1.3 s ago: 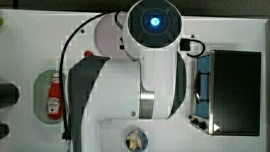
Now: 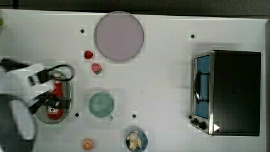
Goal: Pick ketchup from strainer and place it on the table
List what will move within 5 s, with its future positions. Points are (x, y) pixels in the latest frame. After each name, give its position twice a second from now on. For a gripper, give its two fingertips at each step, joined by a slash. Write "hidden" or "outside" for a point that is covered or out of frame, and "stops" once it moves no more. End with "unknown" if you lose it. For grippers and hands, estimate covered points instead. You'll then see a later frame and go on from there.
red ketchup bottle: (55, 98) (55, 98) (55, 98) (55, 98) (56, 97) (54, 94) (44, 94) (27, 87) (57, 60) hidden hidden
gripper: (64, 101)/(38, 94) (30, 108)/(3, 108) (50, 107)/(27, 107) (59, 112)/(39, 112) (64, 109)/(46, 109) (61, 106)/(48, 105) (51, 109)/(37, 107) (29, 105)/(12, 100) (58, 80)/(41, 74) (126, 61)/(112, 50) (161, 74)/(151, 62)

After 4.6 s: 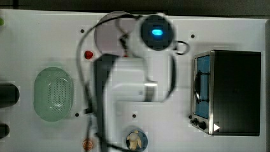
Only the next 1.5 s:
gripper: (142, 61)/(129, 49) (160, 82)/(150, 70) (145, 90)/(136, 82) (144, 96)/(131, 84)

